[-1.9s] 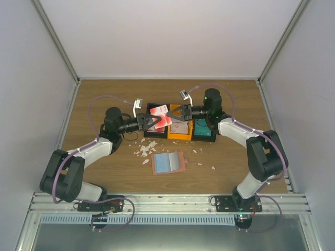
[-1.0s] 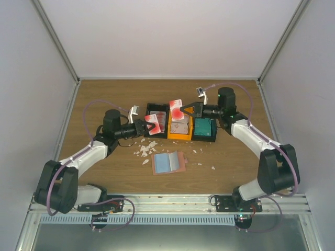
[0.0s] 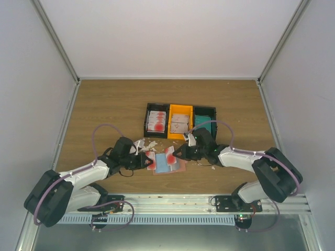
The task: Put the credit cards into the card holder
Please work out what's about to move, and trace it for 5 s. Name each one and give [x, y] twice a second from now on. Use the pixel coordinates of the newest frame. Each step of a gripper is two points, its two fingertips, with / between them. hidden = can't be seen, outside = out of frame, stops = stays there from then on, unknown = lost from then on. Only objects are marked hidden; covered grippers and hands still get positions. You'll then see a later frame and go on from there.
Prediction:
red and white credit card: [151, 161] [150, 163] [150, 164] [150, 164] [150, 164] [149, 164] [148, 163] [145, 161] [143, 160] [145, 160] [149, 161]
red and white credit card: [170, 156] [169, 160] [166, 161] [164, 162] [162, 163] [161, 163] [161, 163] hidden hidden hidden [168, 160]
robot's left gripper: [152, 162]/[152, 162] [151, 165]/[151, 165] [151, 166]/[151, 166] [151, 166]/[151, 166] [151, 166]/[151, 166] [151, 166]/[151, 166] [149, 164]/[149, 164] [145, 161]/[146, 161] [143, 161]/[144, 161] [145, 161]/[146, 161] [151, 162]/[151, 162]
robot's right gripper: [173, 154]/[173, 154] [172, 158]/[172, 158] [169, 160]/[169, 161] [168, 161]/[168, 161] [164, 162]/[164, 162] [163, 162]/[164, 162] [162, 160]/[168, 160] [155, 162]/[164, 158] [161, 164]/[163, 162] [164, 162]/[164, 161] [167, 160]/[168, 160]

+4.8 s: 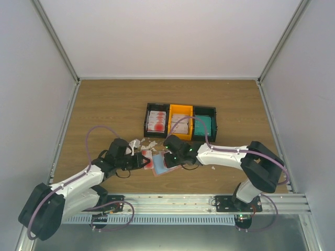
red and white credit card: [148, 160] [151, 161] [154, 163] [157, 164] [157, 164] [157, 164] [157, 163] [161, 163] [162, 160] [157, 156] [155, 157]
robot's left gripper: [149, 161]/[149, 161] [154, 164]/[154, 164] [157, 166]/[157, 166] [158, 166]/[158, 166] [158, 166]/[158, 166] [159, 166]/[159, 166] [159, 165]/[160, 165] [162, 165]/[163, 165] [164, 161]/[164, 161] [158, 156]/[158, 156] [157, 158]/[157, 158]
robot's right gripper: [167, 160]/[168, 160] [167, 161]/[168, 161] [166, 161]/[167, 160] [164, 161]/[171, 159] [162, 163]/[170, 161] [159, 164]/[167, 161] [162, 156]/[173, 153] [167, 152]/[179, 149] [171, 152]/[182, 148] [176, 157]/[182, 155] [176, 158]/[180, 156]

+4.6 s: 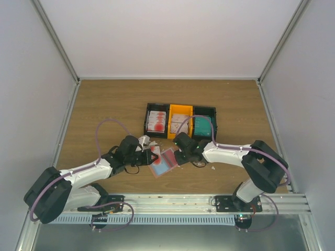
pink card holder with blue sleeves: [164, 162] [162, 162] [159, 163] [157, 163] [157, 163] [158, 163] [157, 164] [157, 164] [156, 164] [155, 164] [153, 164]
red and white credit card: [156, 155] [155, 157] [155, 159] [154, 160] [154, 163] [156, 164] [156, 163] [156, 163] [157, 164] [156, 164] [153, 164]
red and white credit card: [170, 158] [168, 160] [166, 161] [165, 163] [165, 163] [165, 162] [165, 162] [165, 162] [164, 162] [163, 162] [161, 162]
robot's left gripper: [157, 157]/[158, 157] [157, 159]/[157, 159] [155, 163]/[156, 162] [155, 161]/[155, 161] [155, 164]/[155, 163] [157, 166]/[158, 166] [157, 164]/[157, 164] [157, 165]/[157, 165] [158, 164]/[158, 164] [157, 166]/[159, 165] [153, 165]/[161, 162]
robot's right gripper: [177, 157]/[182, 155] [175, 159]/[180, 158] [171, 168]/[175, 167] [171, 168]/[177, 166] [170, 167]/[178, 165] [170, 167]/[177, 165] [172, 166]/[175, 165] [172, 166]/[174, 165] [171, 165]/[173, 165] stops

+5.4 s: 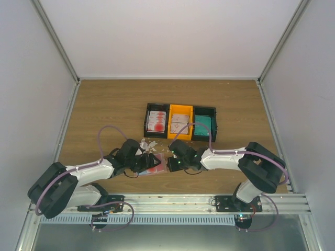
red and white credit card: [160, 163] [159, 163] [158, 163] [158, 163] [158, 163] [158, 163] [158, 163] [158, 163] [157, 163] [155, 163] [153, 162]
robot's left gripper: [151, 166]/[160, 162] [149, 166]/[158, 163] [150, 166]/[158, 163] [149, 166]/[158, 163] [148, 166]/[158, 163] [144, 167]/[153, 164] [145, 167]/[150, 165] [147, 166]/[149, 166] [148, 166]/[149, 166] [145, 166]/[146, 166] [143, 167]/[144, 166]
robot's right gripper: [168, 166]/[169, 165] [166, 166]/[170, 165] [162, 163]/[169, 160] [169, 159]/[170, 158] [170, 159]/[171, 158] [170, 159]/[171, 158] [167, 163]/[175, 161] [166, 169]/[169, 167] [164, 169]/[166, 168] [162, 168]/[164, 167] [162, 166]/[162, 166]

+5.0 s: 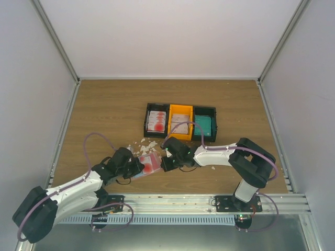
robot's left gripper: [143, 167]/[144, 166] [141, 168]/[141, 167] [143, 167]/[143, 167] [146, 166]/[147, 166] [142, 164]/[142, 164] [143, 165]/[143, 165] [146, 164]/[147, 164] [146, 164]/[151, 161] [139, 167]/[148, 163] [123, 164]/[140, 157] [125, 166]/[135, 162]
robot's right gripper: [162, 166]/[162, 166] [162, 165]/[162, 165] [161, 166]/[161, 166] [161, 166]/[161, 166] [160, 165]/[160, 165] [160, 166]/[160, 165] [160, 166]/[160, 166] [162, 165]/[162, 165] [168, 163]/[168, 163] [169, 160]/[174, 158] [174, 153]/[180, 153]

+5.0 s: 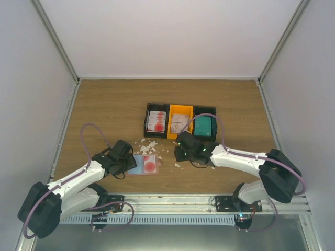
pink card holder with blue sleeves: [143, 165] [153, 163] [160, 162] stops
red and white credit card: [150, 164] [161, 163] [167, 163] stops
red and white credit card: [156, 127] [156, 127] [156, 127] hidden hidden [155, 124] [158, 119] [158, 117] [156, 120] [157, 119] [159, 119]
robot's left gripper: [125, 166]/[136, 162] [140, 163]/[148, 160] [134, 155]/[145, 150] [128, 151]/[139, 145] [128, 152]/[139, 146] [129, 152]/[140, 146] [136, 146]/[147, 140] [145, 133]/[154, 127] [153, 124]/[157, 121] [157, 121]/[157, 121] [159, 120]/[159, 120]
robot's right gripper: [175, 152]/[180, 152] [180, 134]/[186, 132] [154, 130]/[160, 122] [151, 134]/[154, 128] [152, 131]/[153, 131] [153, 124]/[153, 124] [157, 117]/[157, 117] [159, 113]/[160, 113] [156, 115]/[156, 115] [160, 115]/[163, 115] [167, 116]/[170, 114]

